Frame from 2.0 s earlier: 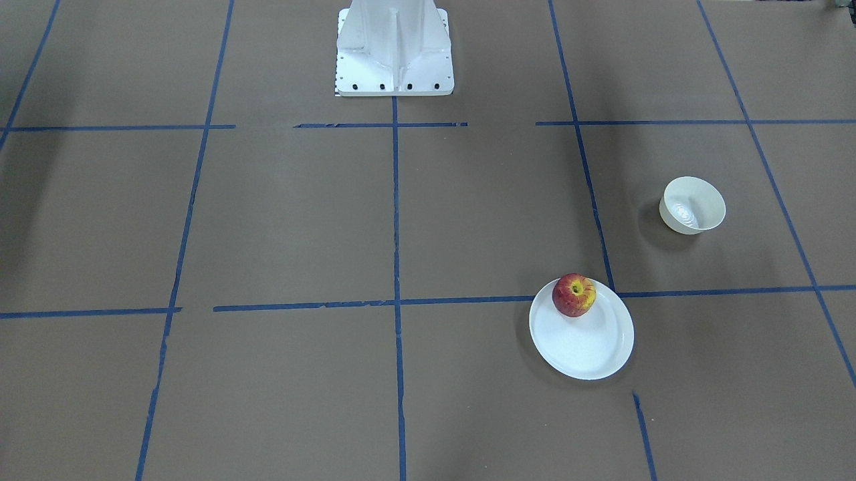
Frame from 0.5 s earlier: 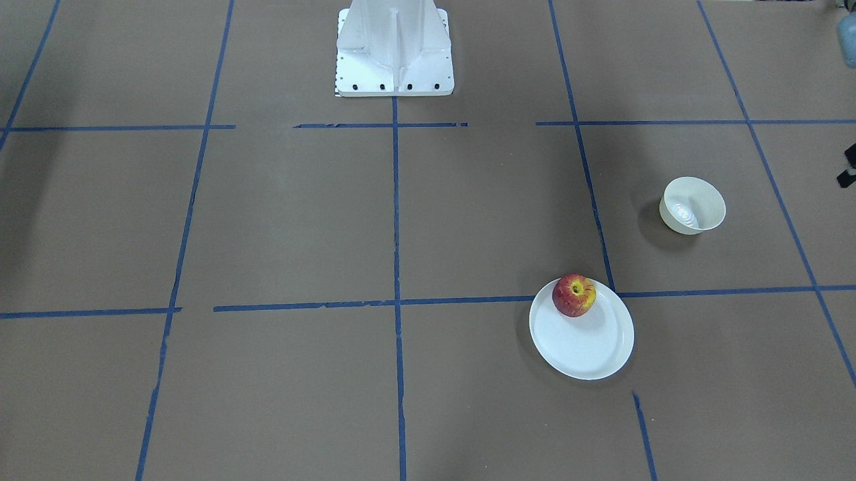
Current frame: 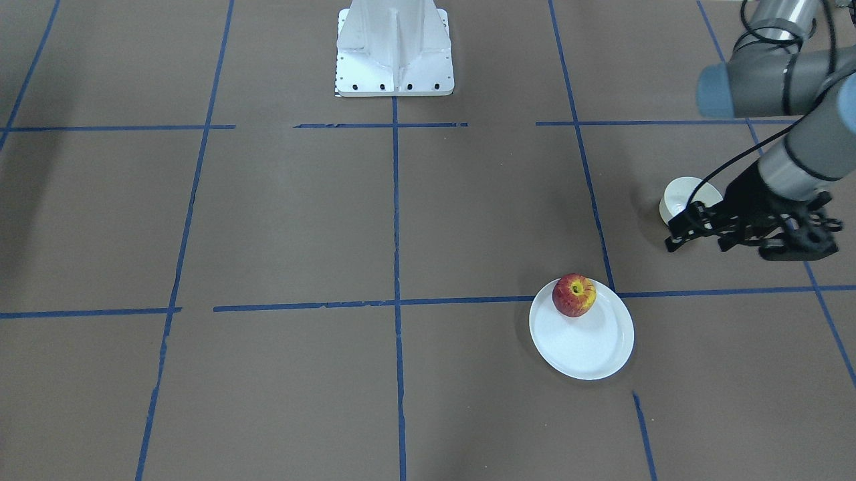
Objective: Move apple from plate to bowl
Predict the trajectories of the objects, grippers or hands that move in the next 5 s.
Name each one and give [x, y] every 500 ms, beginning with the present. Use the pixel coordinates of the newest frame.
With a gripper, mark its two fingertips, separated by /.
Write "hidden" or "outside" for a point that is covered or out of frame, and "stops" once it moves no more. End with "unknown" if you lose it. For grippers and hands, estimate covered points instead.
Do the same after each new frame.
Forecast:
red-yellow apple: [574, 295] [574, 295] [574, 295] [574, 295] [574, 295] [574, 295] [603, 284] [649, 257] [700, 226] [748, 196] [730, 196]
robot's left gripper: [720, 248]/[671, 249] [621, 274]/[574, 280] [605, 289]/[560, 299] [600, 298]/[556, 308] [595, 298]/[552, 308] [589, 298]/[552, 306] [608, 291]/[572, 297] [688, 236]/[648, 236] [769, 186]/[727, 181] [760, 203]/[724, 200] [722, 202]/[689, 199]

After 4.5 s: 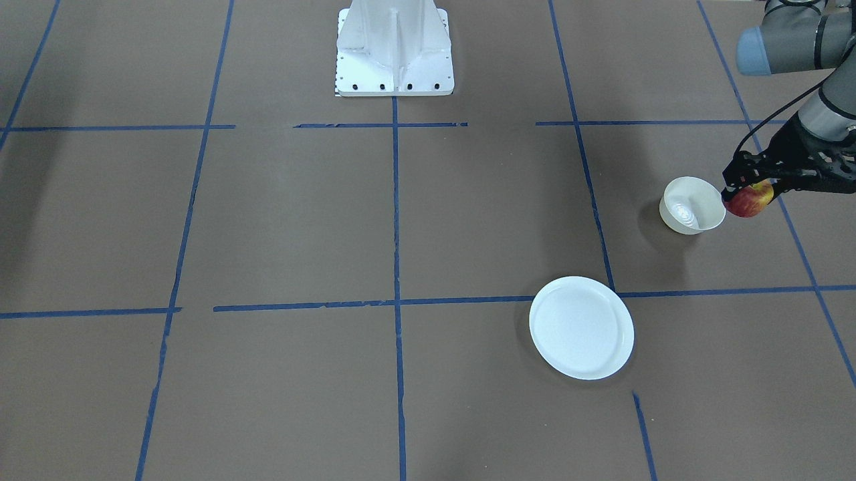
red-yellow apple: [749, 196] [731, 196] [713, 196] [695, 195] stops
robot's left gripper: [762, 202]/[726, 200] [723, 202]/[689, 199] [712, 201]/[679, 198] [708, 201]/[675, 199] [709, 202]/[675, 199] [714, 200]/[673, 196] [800, 204]/[749, 194] outside outside stops

